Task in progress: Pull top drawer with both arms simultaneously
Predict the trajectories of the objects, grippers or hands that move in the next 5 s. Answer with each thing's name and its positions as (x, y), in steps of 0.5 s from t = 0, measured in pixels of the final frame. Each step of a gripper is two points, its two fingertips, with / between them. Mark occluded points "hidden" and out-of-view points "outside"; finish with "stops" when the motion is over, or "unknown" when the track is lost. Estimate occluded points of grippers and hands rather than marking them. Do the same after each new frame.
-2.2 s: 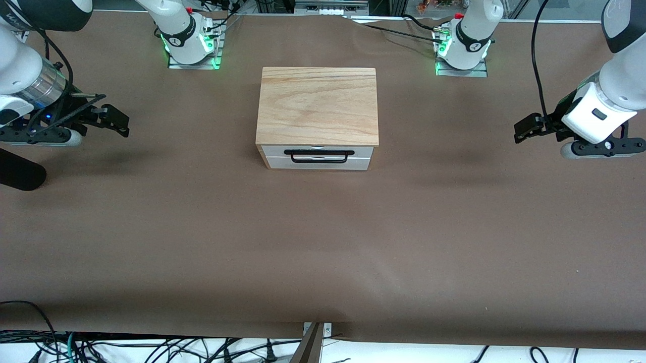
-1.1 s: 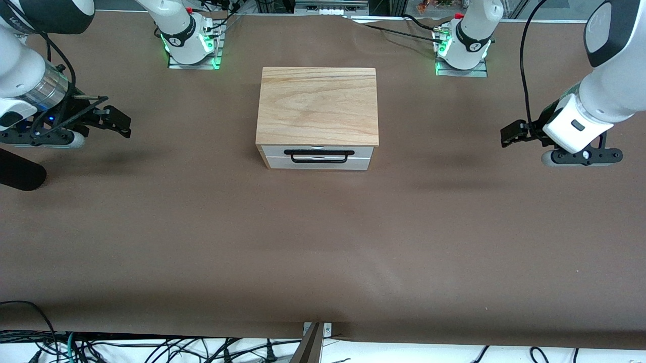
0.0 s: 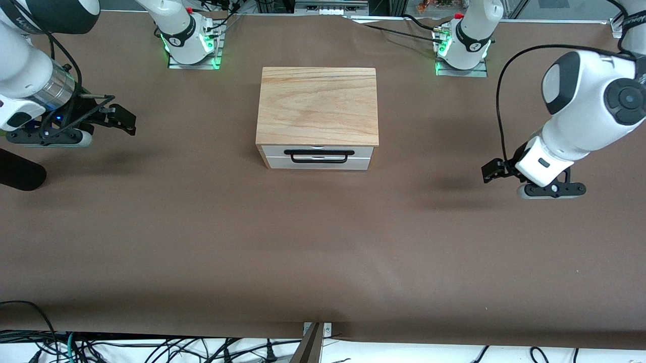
robot's left gripper: (486, 179)/(519, 178) (469, 189)/(498, 187) (440, 180)/(462, 185) (422, 174)/(436, 184) (399, 173)/(403, 185) (369, 168)/(367, 177) (344, 163)/(343, 169) stops
robot's right gripper: (93, 131)/(131, 132) (99, 134)/(136, 134) (128, 134)/(160, 132) (190, 147)/(209, 141) (241, 167)/(252, 155) (282, 171)/(283, 158) (300, 164)/(300, 155) stops

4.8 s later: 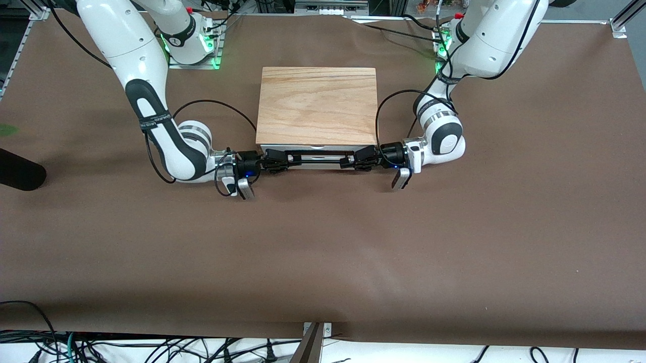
white-fronted wooden top drawer with black handle: (318, 123) (318, 126) (318, 131) (318, 138) (318, 145) (319, 151) stops
robot's left gripper: (340, 163)/(340, 165) (341, 165)/(340, 167) (341, 173)/(341, 175) (341, 181)/(341, 183) (342, 188)/(342, 190) (343, 196)/(343, 198) stops
robot's right gripper: (302, 160)/(302, 158) (302, 162)/(302, 160) (302, 170)/(302, 168) (302, 178)/(302, 176) (302, 185)/(302, 183) (303, 193)/(303, 191) stops

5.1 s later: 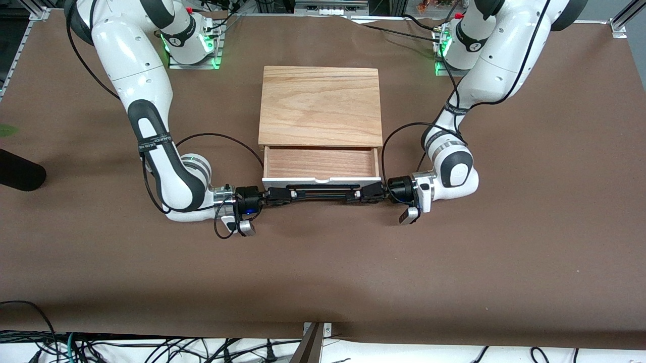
robot's right gripper: (305, 195)/(305, 193) (305, 194)/(305, 193) (304, 194)/(305, 193) (304, 194)/(305, 193) (307, 193)/(307, 192) (307, 194)/(307, 192) (304, 193)/(304, 191) (304, 193)/(304, 191) (304, 194)/(304, 190) (299, 195)/(299, 188) (287, 203)/(287, 196)

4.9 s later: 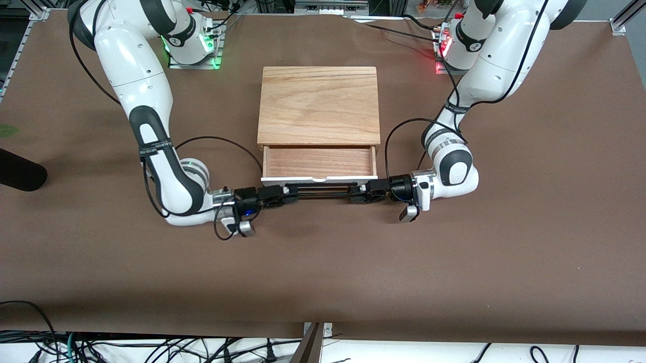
robot's left gripper: (351, 192)/(350, 200) (356, 192)/(357, 199) (365, 190)/(365, 194) (363, 189)/(363, 195) (354, 187)/(355, 193) (351, 195)/(351, 197) (352, 197)/(352, 202) (343, 193)/(344, 197) (341, 193)/(342, 197) stops
robot's right gripper: (297, 197)/(297, 189) (239, 217)/(234, 211) (235, 215)/(237, 205) (212, 217)/(223, 205) (175, 215)/(200, 202) (141, 210)/(173, 195) (98, 191)/(135, 178) (60, 149)/(100, 146) (54, 139)/(93, 138) stops

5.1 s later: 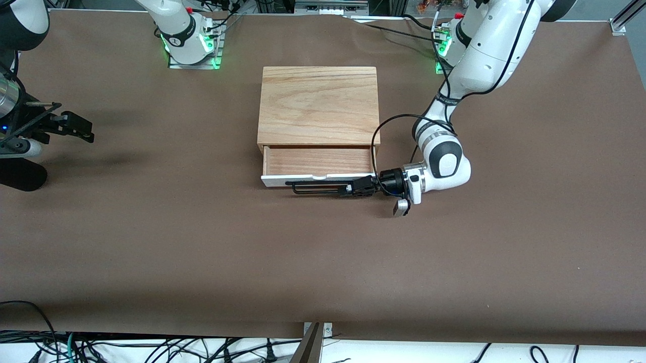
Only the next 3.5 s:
robot's left gripper: (338, 192)/(338, 193) (338, 192)/(338, 194) (338, 195)/(339, 197) (339, 199)/(339, 200) (340, 201)/(340, 202) (360, 212)/(360, 217) (361, 210)/(361, 216) (358, 205)/(357, 212)

